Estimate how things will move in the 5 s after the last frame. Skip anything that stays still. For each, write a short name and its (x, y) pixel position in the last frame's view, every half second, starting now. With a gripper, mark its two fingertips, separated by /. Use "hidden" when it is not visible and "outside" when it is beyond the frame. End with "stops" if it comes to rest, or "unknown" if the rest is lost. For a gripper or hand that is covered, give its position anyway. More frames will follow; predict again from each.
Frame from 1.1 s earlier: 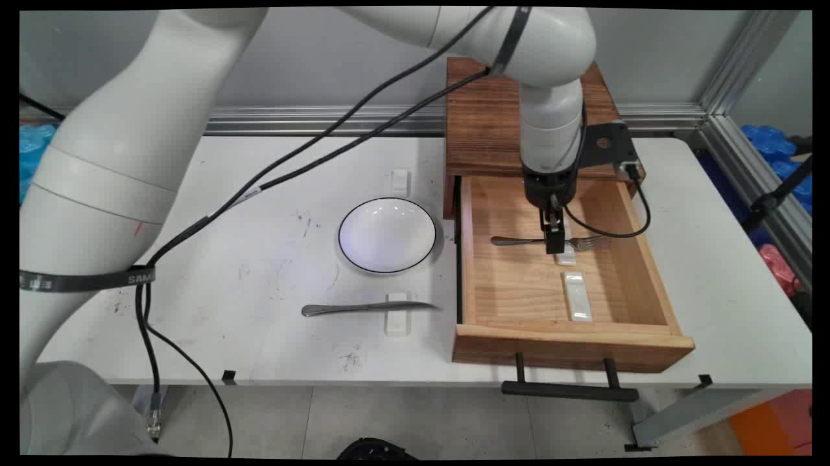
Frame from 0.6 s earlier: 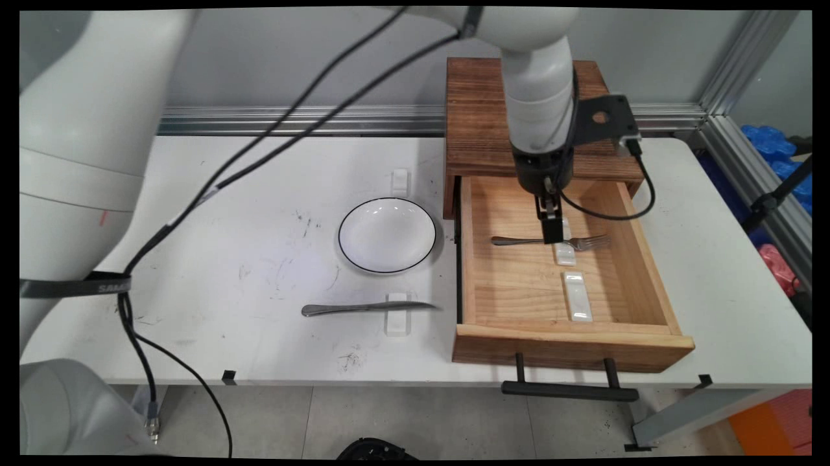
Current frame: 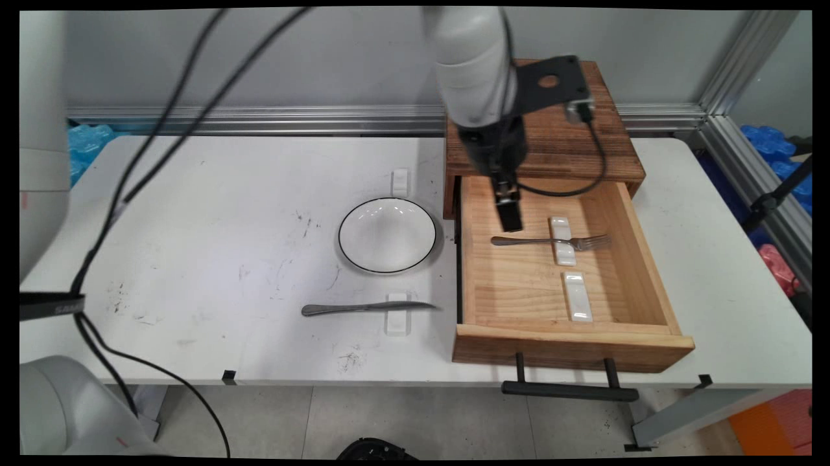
robot gripper: (514, 230)/(511, 210) (457, 240)/(455, 218) (400, 260)/(400, 236) (355, 285)/(358, 261) (346, 305)/(349, 281) (337, 324)/(341, 299) (341, 329)/(344, 303) (345, 329)/(347, 306) (348, 314)/(350, 306) (347, 308)/(349, 303) (341, 300)/(342, 294)

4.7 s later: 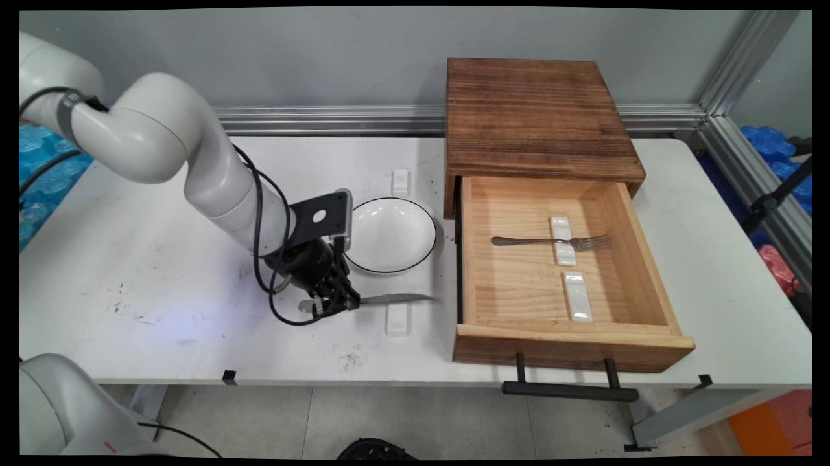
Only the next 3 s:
silver table knife: (368, 302) (359, 288) (380, 259) (453, 233) (533, 239) (544, 258) (556, 277)
robot gripper: (346, 307)/(348, 302) (337, 293)/(338, 288) (355, 263)/(357, 258) (429, 239)/(429, 233) (516, 249)/(515, 241) (534, 266)/(533, 259) (552, 284)/(551, 276)

